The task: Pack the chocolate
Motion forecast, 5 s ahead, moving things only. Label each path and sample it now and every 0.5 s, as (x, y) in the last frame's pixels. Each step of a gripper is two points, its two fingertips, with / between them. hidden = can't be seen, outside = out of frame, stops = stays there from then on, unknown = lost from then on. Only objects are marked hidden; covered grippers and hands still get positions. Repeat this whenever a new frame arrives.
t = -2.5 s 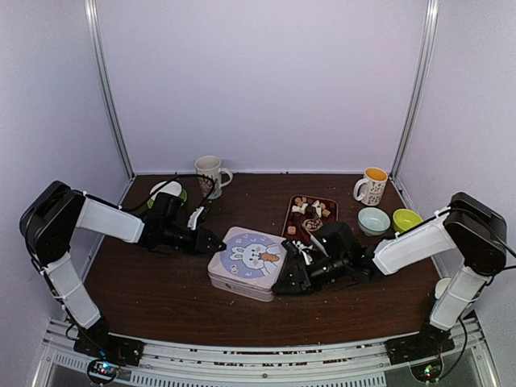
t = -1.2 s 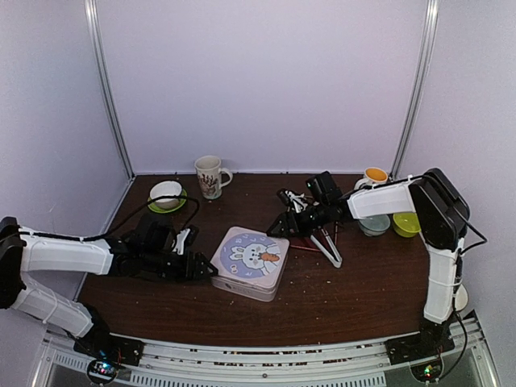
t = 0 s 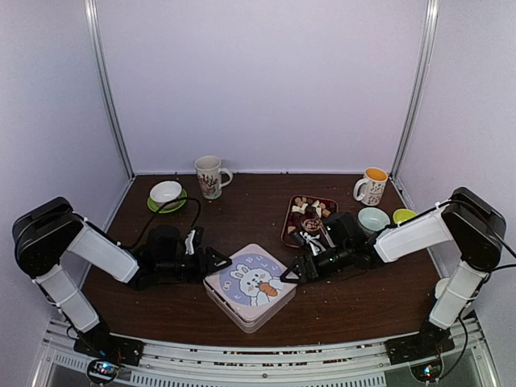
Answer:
pink square tin with bunny lid: (250, 287) (250, 287) (251, 287) (259, 278) (263, 275) (260, 278) (256, 279) stops
robot's left gripper: (222, 269)/(232, 262) (198, 263)/(209, 258) (213, 303)/(213, 303) (225, 299)/(225, 299) (224, 276)/(226, 275) (216, 273)/(224, 269) (219, 274)/(230, 268) (222, 275)/(228, 271) (223, 275)/(226, 272) (223, 275)/(226, 272) (221, 276)/(231, 270)
robot's right gripper: (281, 280)/(290, 279) (278, 274)/(287, 273) (273, 268)/(282, 266) (274, 270)/(285, 269) (281, 268)/(292, 268) (278, 278)/(290, 277) (273, 282)/(287, 278) stops

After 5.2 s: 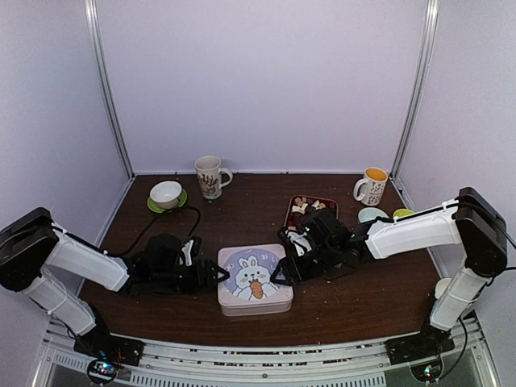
robot's left gripper: (216, 282)/(229, 276) (211, 292)/(225, 286) (219, 302)/(226, 297) (214, 299)/(222, 295) (212, 290)/(212, 290) (227, 278)/(227, 278) (226, 288)/(226, 288) (219, 272)/(219, 272) (222, 265)/(222, 265) (228, 257)/(228, 257) (227, 254)/(227, 254)
robot's right gripper: (271, 281)/(286, 276) (270, 282)/(285, 277) (271, 282)/(285, 277) (278, 276)/(294, 269) (290, 291)/(290, 291) (280, 298)/(280, 298) (278, 285)/(278, 285) (277, 261)/(277, 261) (279, 248)/(279, 248) (278, 241)/(278, 241) (277, 246)/(277, 246)

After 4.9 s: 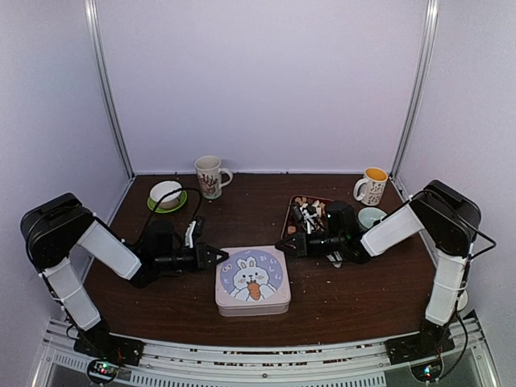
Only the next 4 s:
robot's left gripper: (227, 256)/(227, 256) (224, 250)/(224, 250) (219, 247)/(219, 247) (180, 222)/(189, 220) (126, 205)/(153, 201) (106, 207)/(135, 209) (98, 211)/(125, 210) (107, 206)/(133, 209) (110, 206)/(136, 209)
robot's right gripper: (276, 246)/(276, 246) (280, 242)/(280, 242) (290, 226)/(290, 226) (343, 193)/(348, 193) (375, 189)/(405, 193) (389, 202)/(419, 202) (391, 208)/(419, 210) (390, 203)/(417, 206) (390, 203)/(417, 206)

